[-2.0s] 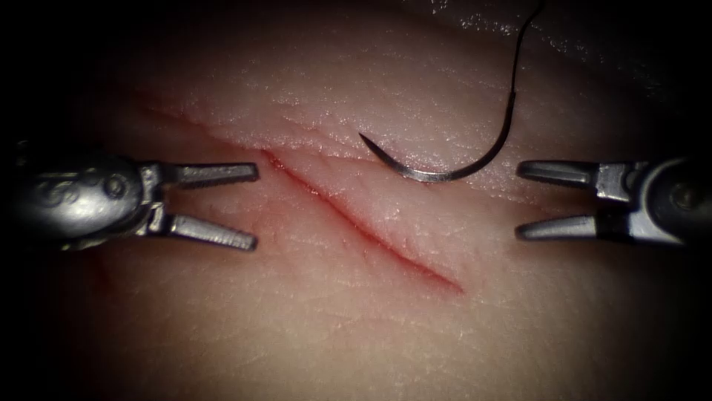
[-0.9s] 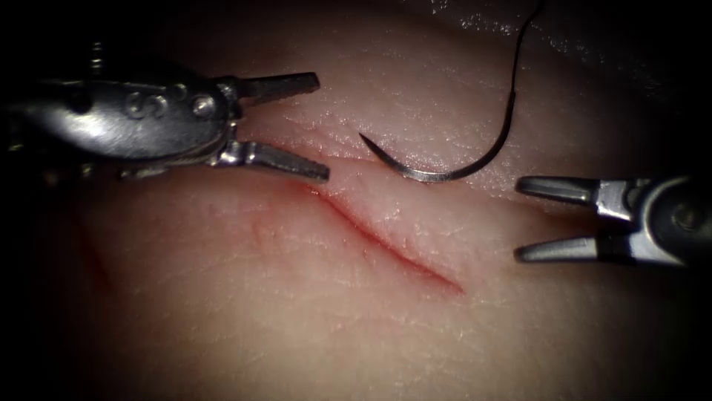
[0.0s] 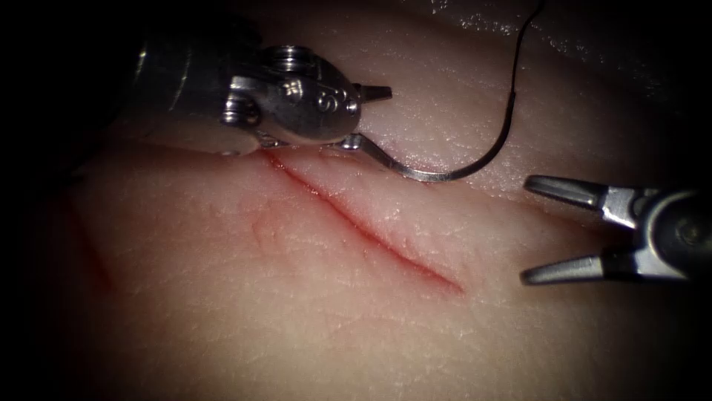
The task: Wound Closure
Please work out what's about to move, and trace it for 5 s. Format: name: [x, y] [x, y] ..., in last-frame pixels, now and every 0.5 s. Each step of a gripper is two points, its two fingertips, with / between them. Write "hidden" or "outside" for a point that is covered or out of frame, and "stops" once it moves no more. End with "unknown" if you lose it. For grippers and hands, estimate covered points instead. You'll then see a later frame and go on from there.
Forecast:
curved suture needle: [447, 151] [447, 151] [447, 143] [447, 135] [461, 123] [460, 118] [475, 119] [478, 123] [476, 123] [471, 126] [444, 121]
left gripper: [392, 91]/[392, 164] [405, 131]/[399, 203] [410, 145]/[406, 194] [416, 159]/[414, 185] [429, 154]/[427, 176] [423, 158]/[422, 177] [433, 159]/[434, 178] [437, 163]/[437, 182] [436, 164]/[437, 183] [410, 97]/[433, 228] [371, 91]/[397, 235]
right gripper: [525, 183]/[521, 277] [520, 187]/[515, 282] [523, 178]/[514, 270] [527, 168]/[513, 258] [556, 130]/[515, 196] [583, 99]/[521, 139] [554, 76]/[485, 113] [540, 60]/[472, 95] [533, 55]/[463, 91] [513, 55]/[474, 73] [465, 45]/[442, 60]

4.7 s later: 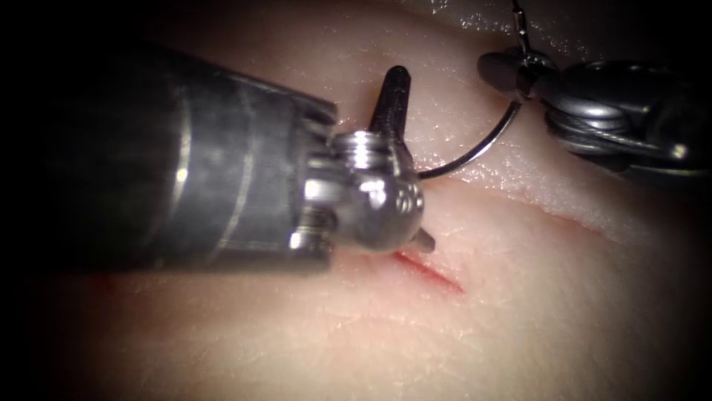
curved suture needle: [468, 127] [428, 117] [387, 106] [361, 91] [356, 68] [352, 63] [351, 58] [347, 52] [344, 57] [333, 84] [320, 119]
left gripper: [399, 68]/[432, 247] [352, 106]/[374, 226] [305, 144]/[317, 205] [277, 179]/[282, 203] [275, 209]/[280, 228] [276, 221]/[281, 240] [278, 221]/[282, 241] [281, 222]/[285, 242] [281, 223]/[285, 243] [276, 216]/[280, 236] [271, 212]/[276, 232]
right gripper: [505, 55]/[478, 66] [439, 39]/[418, 56] [372, 24]/[359, 46] [328, 11]/[318, 34] [315, 3]/[307, 20] [307, 1]/[300, 19] [304, 1]/[298, 16] [300, 0]/[294, 10] [294, 0]/[289, 15] [282, 17]/[281, 42] [274, 53]/[274, 79]

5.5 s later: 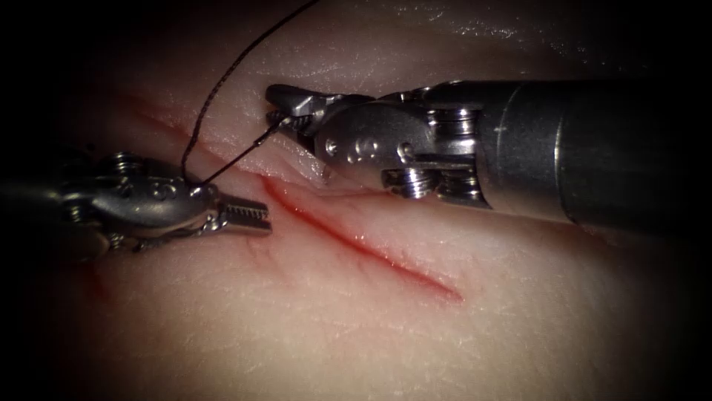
curved suture needle: [307, 156] [304, 166] [301, 177] [298, 187] [292, 194] [285, 199] [277, 201] [267, 203] [256, 205] [257, 213] [257, 221]
left gripper: [267, 209]/[271, 229] [259, 209]/[263, 229] [250, 208]/[254, 228] [241, 207]/[244, 227] [231, 207]/[234, 226] [231, 207]/[234, 226] [227, 211]/[230, 230] [215, 222]/[219, 241] [204, 233]/[207, 252] stops
right gripper: [267, 92]/[268, 117] [267, 101]/[267, 127] [267, 110]/[265, 136] [268, 117]/[263, 144] [268, 118]/[261, 145] [264, 122]/[255, 148] [253, 127]/[245, 153] [234, 136]/[230, 162] [214, 145]/[215, 170] [218, 157]/[218, 184] [222, 169]/[220, 197]

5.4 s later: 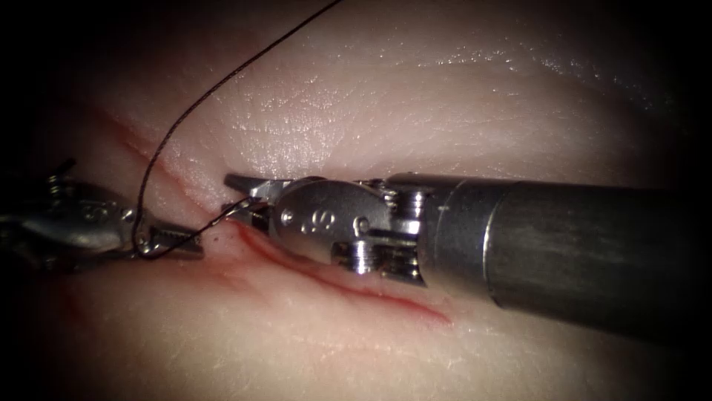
curved suture needle: [258, 227] [281, 195] [299, 165] [311, 139] [323, 114] [327, 105] [329, 100] [337, 94] [345, 87] [352, 81] [346, 85]
left gripper: [200, 236]/[204, 254] [218, 236]/[222, 255] [233, 237]/[238, 256] [244, 238]/[248, 257] [255, 239]/[258, 258] [256, 239]/[260, 258] [257, 241]/[260, 260] stops
right gripper: [226, 179]/[222, 208] [254, 135]/[248, 164] [276, 98]/[267, 126] [289, 69]/[279, 97] [303, 40]/[291, 68] [306, 28]/[295, 56] [307, 20]/[295, 48] [314, 13]/[303, 40] [322, 7]/[312, 32] [331, 2]/[321, 24] [335, 3]/[323, 20]

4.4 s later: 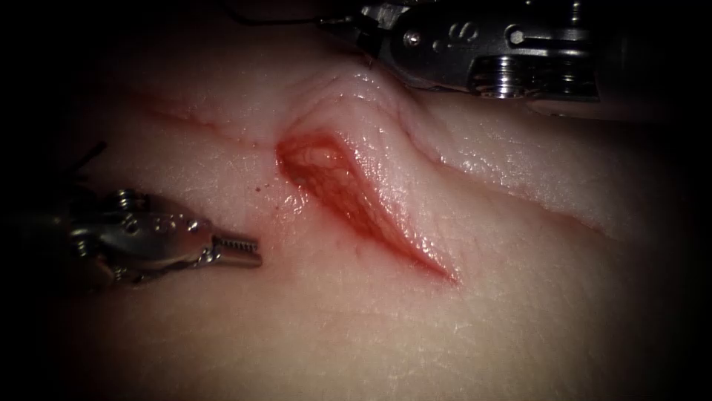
curved suture needle: [353, 80] [347, 84] [338, 90] [350, 80] [376, 57] [357, 69] [328, 90] [304, 107] [314, 102] [322, 97] [299, 100]
right gripper: [330, 2]/[320, 25] [335, 3]/[322, 21] [332, 7]/[319, 24] [347, 8]/[333, 19] [373, 0]/[359, 0] [352, 0]/[338, 4] [325, 0]/[311, 14] [293, 15]/[282, 35] [309, 15]/[294, 33] [328, 16]/[312, 31] [303, 24]/[289, 37]

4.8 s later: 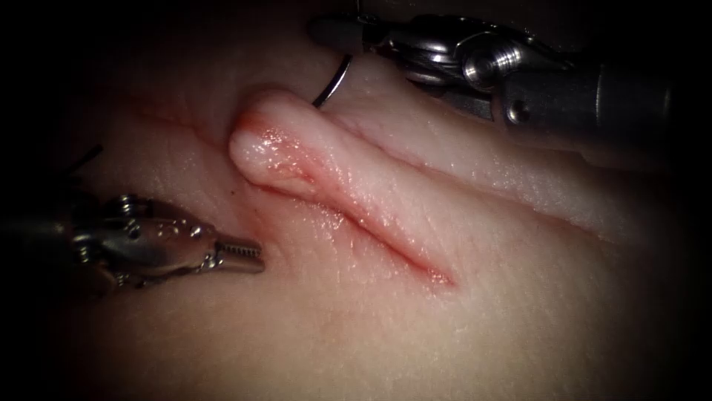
curved suture needle: [315, 96] [276, 107] [294, 120] [308, 130] [308, 130] [306, 129] [294, 149] [281, 170] [267, 190] [275, 189] [288, 183]
left gripper: [260, 250]/[264, 267] [259, 250]/[263, 267] [258, 250]/[261, 269] [257, 251]/[260, 270] [257, 251]/[260, 270] [256, 251]/[259, 270] [248, 248]/[251, 267] [224, 237]/[227, 256] [201, 226]/[202, 245] [223, 217]/[223, 238] [257, 209]/[256, 231]
right gripper: [323, 16]/[307, 29] [275, 37]/[261, 49] [291, 34]/[265, 56] [305, 29]/[270, 63] [306, 17]/[267, 74] [290, 37]/[278, 55] [286, 55]/[274, 75] [281, 74]/[267, 95] [276, 94]/[260, 115] [300, 84]/[284, 106] [331, 67]/[317, 91]

